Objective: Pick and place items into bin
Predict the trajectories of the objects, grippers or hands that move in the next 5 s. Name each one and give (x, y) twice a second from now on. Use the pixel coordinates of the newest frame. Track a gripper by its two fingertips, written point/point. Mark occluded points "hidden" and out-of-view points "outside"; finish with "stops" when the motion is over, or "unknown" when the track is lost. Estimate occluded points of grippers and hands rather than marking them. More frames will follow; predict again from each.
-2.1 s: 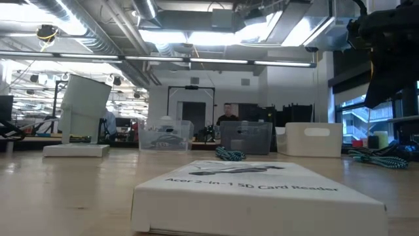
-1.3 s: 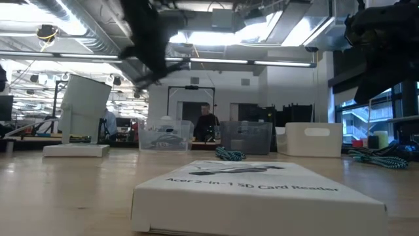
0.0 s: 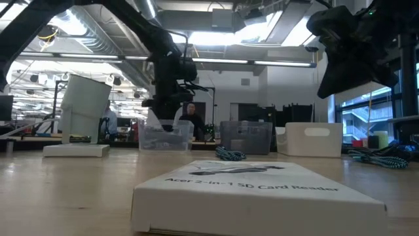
bundled black cable: (383, 152) (383, 152) (383, 152) (383, 152) (383, 152) (383, 152) (384, 152) (367, 128) (318, 68) (252, 10) (204, 9)
robot's left gripper: (166, 129)/(169, 129) (171, 117)/(175, 116) (191, 92)/(191, 92) (200, 99)/(200, 99) (157, 87)/(157, 87) (150, 71)/(150, 71) (151, 74)/(151, 74) (163, 67)/(163, 67) (180, 44)/(181, 41) (190, 9)/outside outside
robot's right gripper: (319, 97)/(319, 98) (319, 97)/(319, 98) (331, 105)/(332, 105) (362, 116)/(362, 116) (362, 105)/(369, 106) (368, 127)/(383, 126) (389, 167)/(411, 168) (393, 158)/(401, 158) (330, 81)/(335, 83) outside/(239, 6) (193, 2)/(195, 7)

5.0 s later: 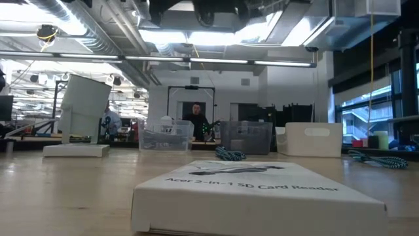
bundled black cable: (204, 9) (193, 12) (189, 21) (169, 59) (163, 110) (166, 131) (167, 133) stops
robot's left gripper: outside outside outside (178, 44)/(178, 43) (174, 103)/(175, 103) (176, 117)/(179, 114) (167, 112)/(171, 109) (169, 113)/(174, 110) (162, 118)/(174, 111) (167, 97)/(177, 94) (173, 76)/(182, 73)
robot's right gripper: (193, 2)/(195, 7) (182, 5)/(185, 11) (183, 12)/(189, 22) (192, 33)/(202, 46) (196, 40)/(207, 52) (203, 51)/(216, 62) (215, 65)/(223, 70) (229, 77)/(232, 81) (232, 91)/(234, 95) (226, 91)/(230, 96) (226, 91)/(229, 96)

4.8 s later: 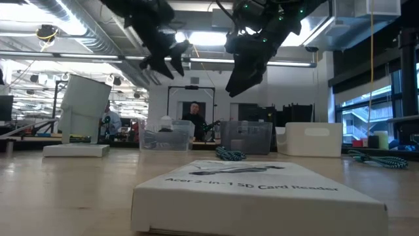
white card reader box: (255, 195) (255, 195) (255, 195) (255, 195) (255, 195) (255, 195) (255, 195) (255, 195) (256, 199) (258, 205) (252, 201)
robot's left gripper: (174, 78)/(183, 75) (180, 72)/(184, 71) (161, 92)/(161, 92) (144, 71)/(144, 71) (154, 57)/(154, 57) (185, 73)/(185, 73) (189, 106)/(190, 106) (179, 134)/(191, 129) (172, 169)/(188, 166) (168, 201)/(168, 201) (168, 206)/(169, 206)
robot's right gripper: (226, 91)/(230, 96) (231, 95)/(234, 99) (253, 102)/(256, 104) (292, 79)/(293, 79) outside outside (394, 51)/(394, 51) (308, 90)/(311, 96) (305, 147)/(330, 173) (299, 145)/(329, 177) (301, 146)/(330, 179)

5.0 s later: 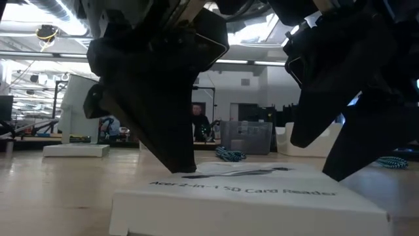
white card reader box: (252, 201) (270, 201) (260, 199) (266, 180) (276, 157) (281, 130) (283, 99) (287, 67) (295, 61) (300, 99) (302, 122)
robot's left gripper: (168, 206)/(169, 206) (177, 211)/(177, 211) (179, 209)/(179, 209) (175, 210)/(175, 210) (175, 214)/(175, 214) (177, 182)/(178, 182) (143, 119)/(146, 119) (150, 46)/(151, 46) (172, 80)/(172, 80) (179, 64)/(179, 64) (178, 66)/(178, 66)
robot's right gripper: (301, 146)/(330, 179) (300, 147)/(330, 179) (279, 174)/(311, 203) (237, 130)/(259, 154) (229, 120)/(255, 157) (246, 135)/(253, 145) (259, 122)/(265, 131) (269, 55)/(273, 59) (283, 63)/(286, 65) (294, 102)/(296, 104) (295, 125)/(298, 126)

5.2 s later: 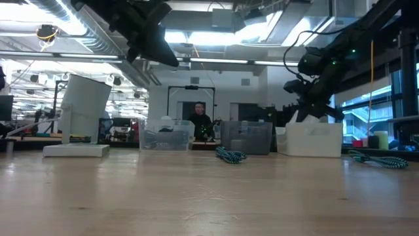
white card reader box: (303, 128) (306, 136) hidden hidden hidden hidden hidden hidden hidden hidden hidden
teal braided cable: (379, 160) (379, 160) (379, 160) (379, 160) (379, 160) (379, 160) (379, 160) (379, 160) (378, 160) (361, 142) (285, 58)
robot's left gripper: (178, 66)/(178, 66) (180, 62)/(180, 62) (180, 62)/(180, 62) (181, 62)/(181, 62) (179, 46)/(179, 46) (155, 31)/(155, 31) (145, 38)/(145, 38) (141, 43)/(141, 43) (147, 36)/(147, 36) (154, 35)/(154, 35) (183, 12)/(183, 6)
robot's right gripper: (294, 126)/(297, 127) (293, 125)/(300, 129) (298, 110)/(305, 114) (305, 80)/(312, 83) (324, 48)/(330, 52) (310, 63)/(312, 63) (339, 88)/(342, 88) (379, 145)/(401, 142) (386, 174)/(416, 173) (352, 146)/(354, 146) (257, 18)/(257, 18)

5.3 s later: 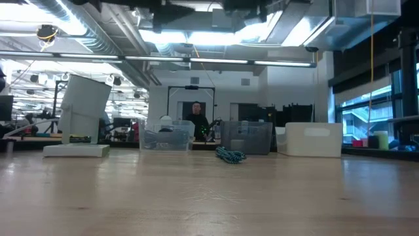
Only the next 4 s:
teal braided cable: (240, 8) (210, 12) (205, 15) (187, 49) (164, 91) (162, 123) (165, 130) (167, 134) (167, 134)
robot's left gripper: (195, 11)/outside (202, 10)/outside (203, 9)/(203, 8) (196, 28)/(196, 27) (169, 86)/(169, 86) (168, 117)/(169, 117) (166, 121)/(172, 116) (165, 105)/(172, 98) (170, 72)/(176, 66)
robot's right gripper: (224, 5)/(224, 5) (206, 19)/(206, 19) (209, 22)/(208, 23) (209, 27)/(210, 34) (212, 36)/(217, 45) (212, 36)/(216, 46) (213, 40)/(218, 50) (217, 46)/(221, 54) (224, 56)/(228, 63)

